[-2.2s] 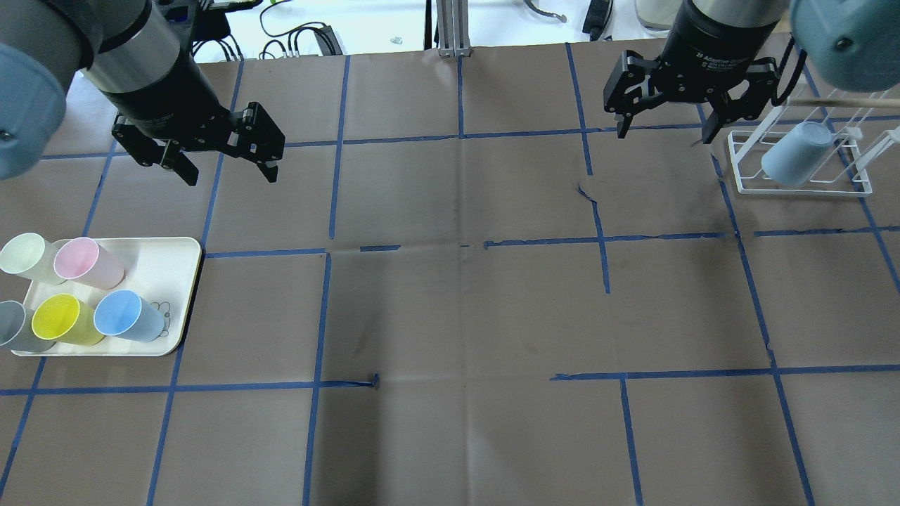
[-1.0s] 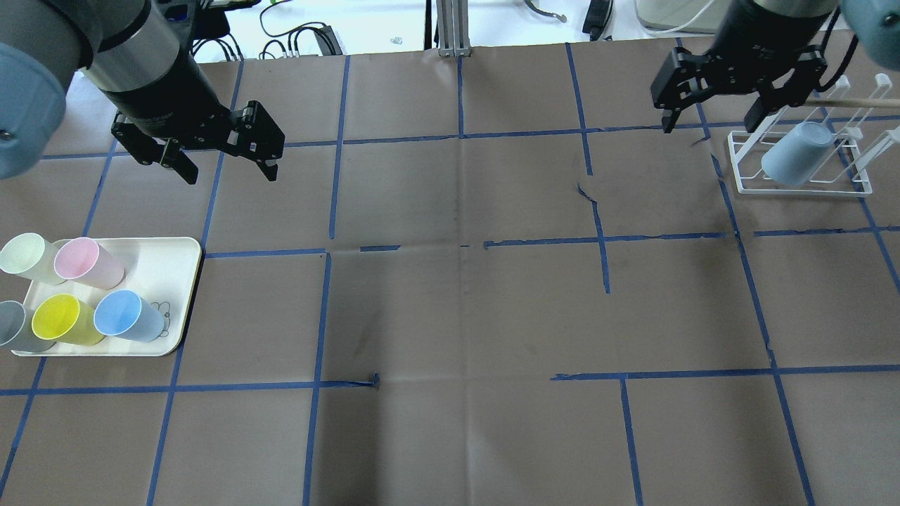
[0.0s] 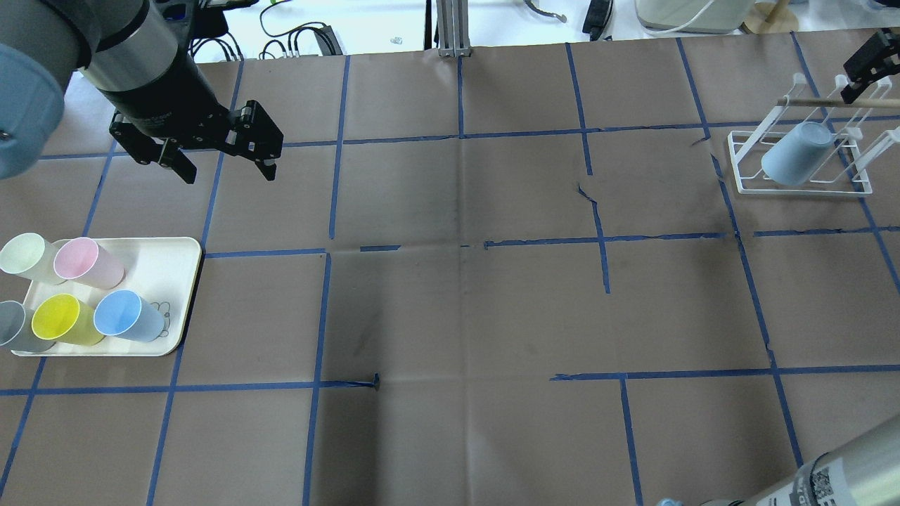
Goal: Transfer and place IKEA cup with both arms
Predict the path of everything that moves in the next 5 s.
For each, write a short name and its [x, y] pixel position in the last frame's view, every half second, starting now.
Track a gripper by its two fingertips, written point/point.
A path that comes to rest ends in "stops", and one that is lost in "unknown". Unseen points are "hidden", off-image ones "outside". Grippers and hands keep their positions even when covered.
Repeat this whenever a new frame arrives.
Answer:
light blue cup: [796, 153] [796, 153] [796, 153] [796, 153] [796, 153] [795, 154] [795, 152] [805, 142] [809, 114] [814, 84] [744, 60]
robot's right gripper: [847, 98]/outside [808, 120]/[866, 118] [783, 128]/[838, 123] [775, 136]/[829, 130] [776, 143]/[830, 137] [780, 147]/[833, 141] [785, 147]/[827, 142] [794, 137]/[834, 132] [820, 103]/[864, 96] [814, 72]/[860, 67] [744, 48]/[778, 58]

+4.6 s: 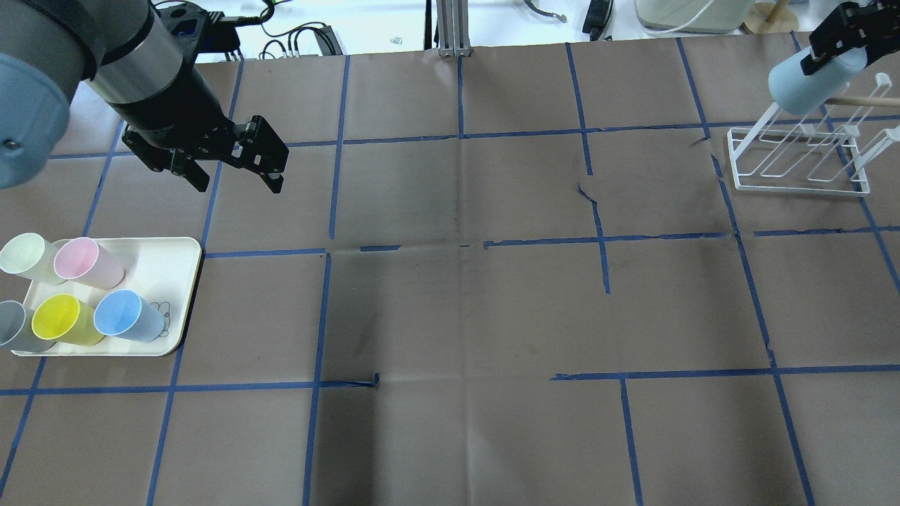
light blue cup: [814, 79] [730, 57] [635, 26] [539, 39] [478, 64] [460, 71] [458, 72] [458, 72] [457, 75] [454, 80] [445, 90]
robot's left gripper: [209, 186]/[276, 187] [210, 189]/[270, 182] [240, 204]/[287, 175] [311, 180]/[336, 130] [351, 122]/[354, 52] [377, 94]/[374, 17] [388, 75]/outside [422, 81]/[419, 10] [438, 74]/[438, 25] [443, 57]/[443, 48] [443, 54]/[443, 48]
robot's right gripper: [806, 68]/[850, 65] [732, 42]/[762, 55] [642, 3]/[659, 34] [548, 10]/[559, 55] [490, 36]/[504, 85] [470, 43]/[485, 93] [469, 42]/[484, 93] [469, 42]/[484, 93] [469, 42]/[484, 93] [469, 43]/[483, 93] [471, 34]/[489, 98]

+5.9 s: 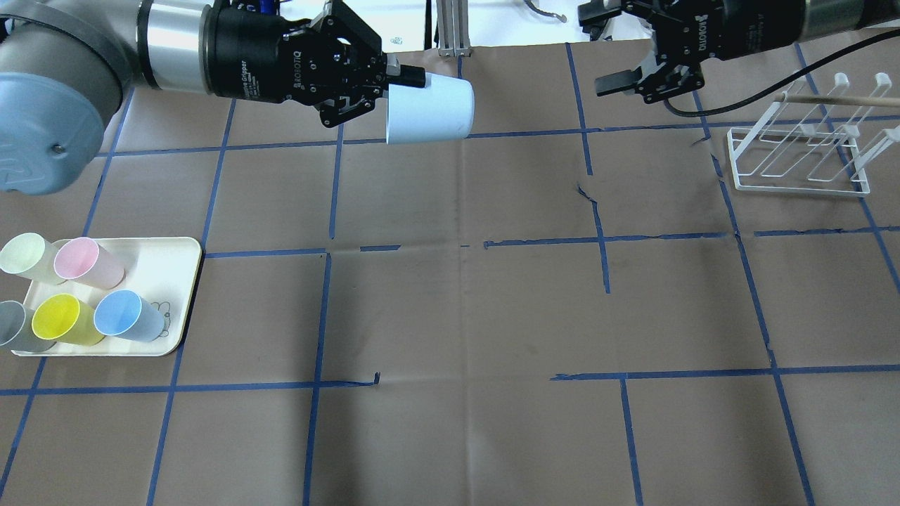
light blue cup: [429, 108] [358, 166] [266, 214] [192, 229] [154, 239] [138, 259] stops
robot's left gripper: [425, 84]/[426, 81] [373, 147]/[375, 145] [283, 204]/[286, 203] [210, 219]/[212, 219] [172, 234]/[174, 234] [158, 254]/[160, 254] [156, 258]/[158, 258] [146, 255]/[169, 256] [113, 236]/[166, 239] [126, 200]/[187, 202] [191, 181]/[260, 181]
robot's right gripper: [577, 20]/[592, 85] [652, 12]/[689, 58] [675, 15]/[738, 43] [628, 69]/[702, 79] [611, 95]/[686, 97] [607, 106]/[680, 107] stops

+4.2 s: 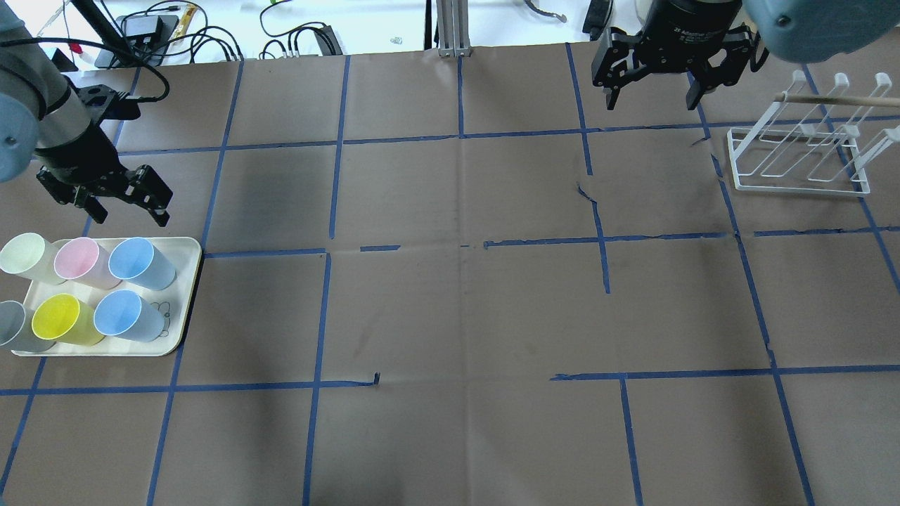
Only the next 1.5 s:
robot's left gripper: [107, 222]/[164, 224] [158, 186]/[224, 187] [212, 178]/[282, 177] [222, 181]/[292, 178]

